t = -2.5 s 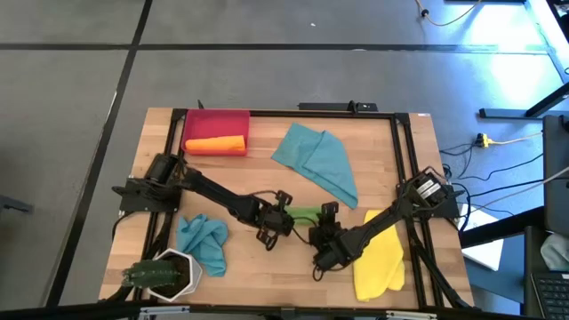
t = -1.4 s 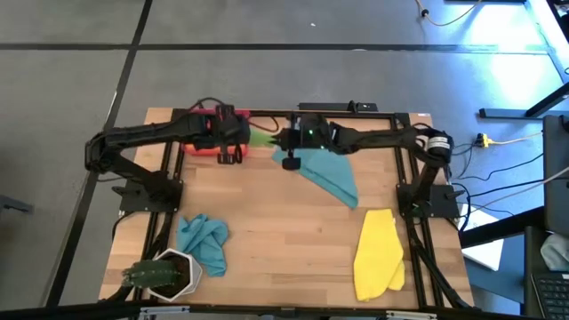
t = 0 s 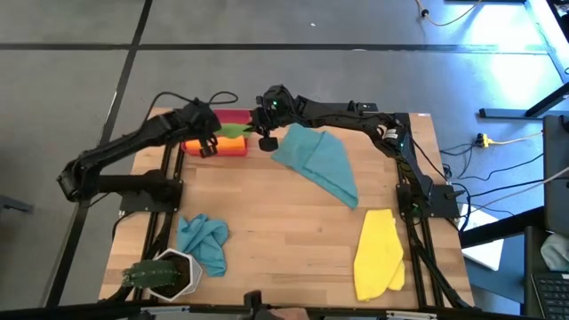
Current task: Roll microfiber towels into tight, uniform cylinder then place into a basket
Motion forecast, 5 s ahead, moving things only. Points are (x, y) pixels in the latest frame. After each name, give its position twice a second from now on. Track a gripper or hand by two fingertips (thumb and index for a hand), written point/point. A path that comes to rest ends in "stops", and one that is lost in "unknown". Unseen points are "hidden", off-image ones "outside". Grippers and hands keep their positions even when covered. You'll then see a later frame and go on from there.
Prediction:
green towel: (231, 131) (234, 128) (236, 125) (238, 122) (232, 127) (233, 112) (234, 117) (236, 121) (239, 121) (242, 122) (275, 139)
robot's left gripper: (209, 128)/(209, 128) (200, 125)/(200, 125) (198, 115)/(198, 115) (223, 113)/(223, 113) (216, 117)/(216, 117) (219, 100)/(219, 100) (224, 121)/(224, 121) (210, 126)/(210, 126) (214, 126)/(214, 126) (225, 114)/(225, 114) (262, 125)/(262, 125)
robot's right gripper: (247, 128)/(247, 127) (248, 131)/(248, 128) (250, 135)/(250, 124) (260, 144)/(258, 136) (263, 151)/(260, 144) (262, 151)/(260, 144) (262, 153)/(260, 146) (261, 157)/(259, 150) (264, 141)/(262, 134) (274, 131)/(271, 125) (292, 118)/(289, 110)

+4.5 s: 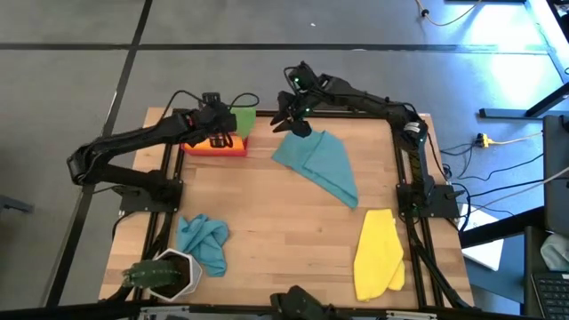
green towel: (242, 122) (275, 139) (278, 166) (271, 187) (268, 190) (267, 188) (264, 186) (265, 181) (268, 185) (271, 189) (275, 195)
robot's left gripper: (225, 114)/(225, 114) (262, 125)/(262, 125) (269, 156)/(269, 156) (253, 183)/(253, 183) (254, 183)/(254, 183) (254, 178)/(254, 178) (255, 176)/(255, 176) (254, 173)/(254, 173) (254, 169)/(254, 169) (257, 187)/(257, 187) (256, 205)/(256, 205)
robot's right gripper: (274, 131)/(271, 125) (292, 118)/(289, 110) (291, 149)/(288, 141) (282, 188)/(280, 180) (280, 191)/(278, 175) (269, 195)/(269, 176) (269, 192)/(273, 174) (273, 179)/(274, 176) (283, 160)/(283, 159) (289, 173)/(289, 172) (289, 197)/(289, 196)

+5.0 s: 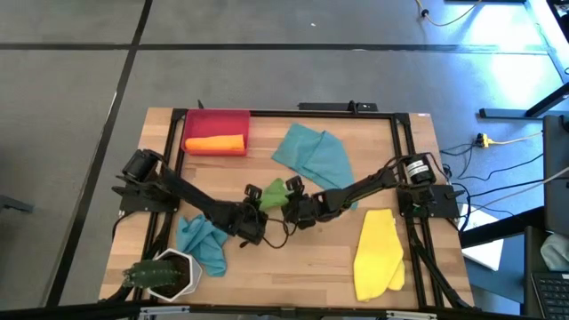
green towel: (275, 195) (271, 207) (268, 208) (265, 205) (265, 199) (268, 185) (275, 198) (278, 207) (277, 207) (275, 202) (273, 197)
robot's left gripper: (256, 205)/(256, 205) (254, 217)/(254, 217) (246, 214)/(246, 214) (246, 214)/(246, 214) (248, 210)/(248, 210) (254, 188)/(254, 188) (255, 205)/(255, 205) (257, 220)/(257, 220) (258, 220)/(258, 220) (253, 207)/(252, 216) (255, 199)/(254, 209)
robot's right gripper: (289, 197)/(289, 196) (288, 218)/(288, 216) (293, 223)/(290, 212) (280, 212)/(280, 200) (277, 202)/(277, 198) (282, 174)/(282, 173) (293, 204)/(293, 203) (297, 213)/(296, 213) (296, 206)/(296, 205) (292, 203)/(292, 202) (291, 199)/(291, 199)

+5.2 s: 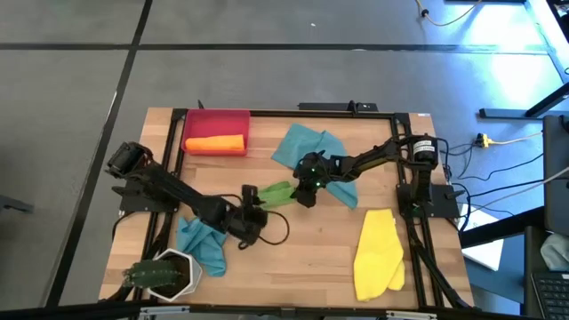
green towel: (272, 196) (270, 191) (269, 189) (271, 186) (273, 183) (278, 184) (279, 185) (276, 183) (273, 182) (274, 180) (275, 177)
robot's left gripper: (265, 203)/(265, 214) (271, 195)/(271, 205) (271, 188)/(270, 197) (273, 183)/(270, 192) (275, 182)/(271, 194) (274, 181)/(271, 193) (277, 179)/(274, 191) stops
robot's right gripper: (291, 197)/(291, 196) (291, 196)/(291, 195) (291, 196)/(291, 196) (291, 196)/(291, 196) (291, 198)/(291, 197) (296, 199)/(297, 196) (308, 183)/(310, 179) (292, 187)/(292, 182) (289, 185)/(289, 185) (291, 182)/(291, 181) (292, 180)/(292, 180)

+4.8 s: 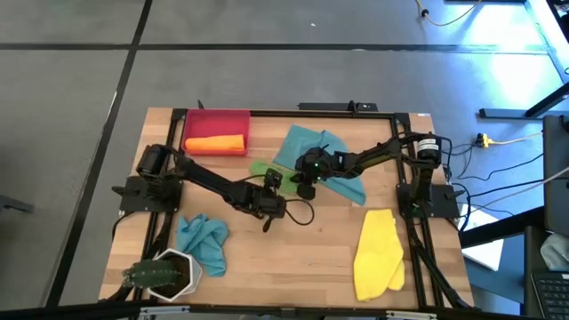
green towel: (275, 177) (276, 176) (276, 175) (271, 175) (250, 149) (227, 126) (220, 130) (220, 132) (219, 136) (222, 140) (229, 144)
red basket: (216, 132) (216, 132) (216, 132) (216, 132) (216, 132) (216, 132) (216, 132) (216, 132) (216, 136) (219, 142) (225, 148)
rolled orange towel: (215, 143) (215, 143) (215, 143) (215, 143) (215, 143) (215, 143) (215, 143) (215, 143) (214, 148) (217, 155) (223, 159)
human hand on the left: outside outside outside outside outside outside (204, 317)/(182, 307) (212, 317)/(191, 301) (211, 317)/(189, 304) (213, 318)/(192, 307) (214, 318)/(194, 306)
robot's left gripper: (279, 182)/(273, 193) (280, 171)/(274, 181) (285, 172)/(279, 179) (275, 177)/(275, 178) (254, 150)/(254, 150) (226, 117)/(226, 117) (224, 117)/(224, 117) (226, 120)/(226, 120) (228, 127)/(228, 127) (226, 139)/(225, 140) (236, 137)/(234, 147)
robot's right gripper: (291, 180)/(291, 180) (293, 180)/(293, 180) (293, 181)/(294, 181) (294, 179)/(295, 177) (300, 166)/(302, 159) (300, 168)/(302, 160) stops

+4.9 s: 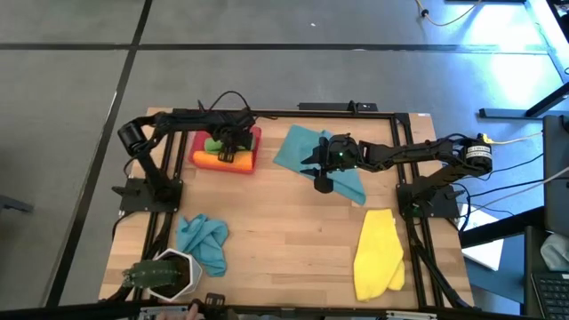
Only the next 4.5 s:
green towel: (229, 144) (229, 145) (229, 144) (229, 144) (229, 143) (229, 143) (229, 143) (225, 139) (221, 135) (219, 132)
red basket: (225, 148) (225, 148) (225, 148) (225, 148) (225, 148) (225, 148) (224, 147) (221, 143) (219, 138) (217, 136)
rolled orange towel: (223, 159) (223, 159) (223, 159) (223, 159) (223, 159) (223, 159) (223, 158) (220, 154) (218, 149) (217, 147)
robot's left gripper: (236, 139)/(234, 147) (234, 133)/(231, 145) (226, 152)/(227, 160) (221, 160)/(221, 160) (218, 154)/(218, 154) (222, 153)/(222, 153) (212, 154)/(212, 154) (199, 139)/(199, 139) (206, 141)/(206, 141) (216, 130)/(216, 130)

